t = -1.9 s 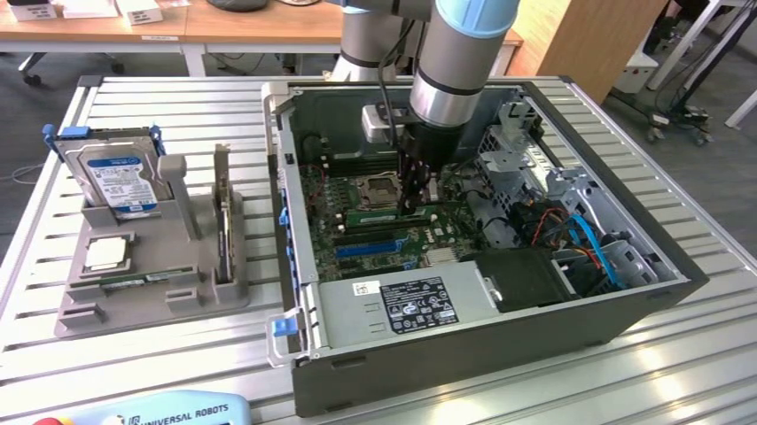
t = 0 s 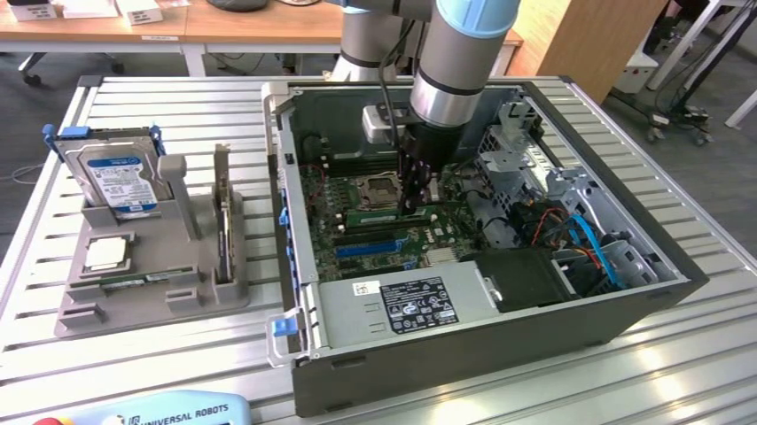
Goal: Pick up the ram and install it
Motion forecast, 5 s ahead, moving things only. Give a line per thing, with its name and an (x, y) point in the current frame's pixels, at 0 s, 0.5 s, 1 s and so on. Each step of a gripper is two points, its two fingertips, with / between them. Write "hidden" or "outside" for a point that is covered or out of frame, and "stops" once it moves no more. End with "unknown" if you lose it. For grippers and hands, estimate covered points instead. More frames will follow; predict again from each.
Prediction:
gripper: (405, 212)/(405, 213) (405, 212)/(405, 213) (405, 212)/(405, 213) (405, 213)/(405, 214) (405, 213)/(405, 214) (404, 210)/(406, 217) (403, 208)/(407, 219) (404, 204)/(408, 215) (406, 196)/(410, 207) stops

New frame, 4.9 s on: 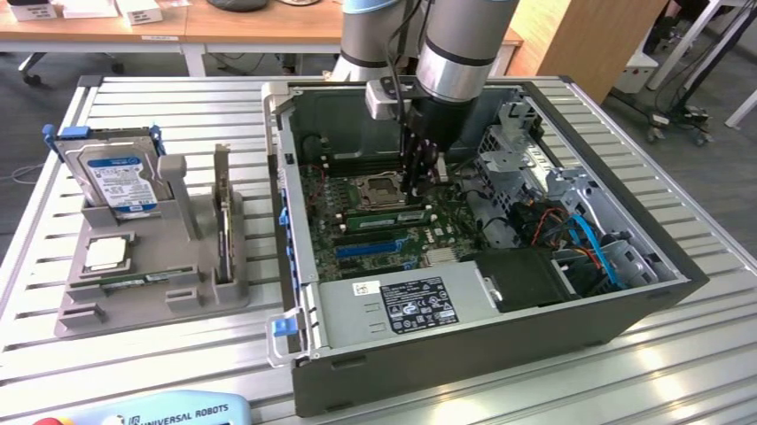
gripper: (407, 191)/(412, 203) (407, 191)/(412, 203) (407, 192)/(411, 202) (409, 197)/(410, 197) (410, 197)/(410, 197) (418, 196)/(418, 196) (427, 195)/(428, 195) (433, 195)/(433, 195) (433, 195)/(433, 195) (432, 197)/(432, 197) (430, 202)/(431, 202)

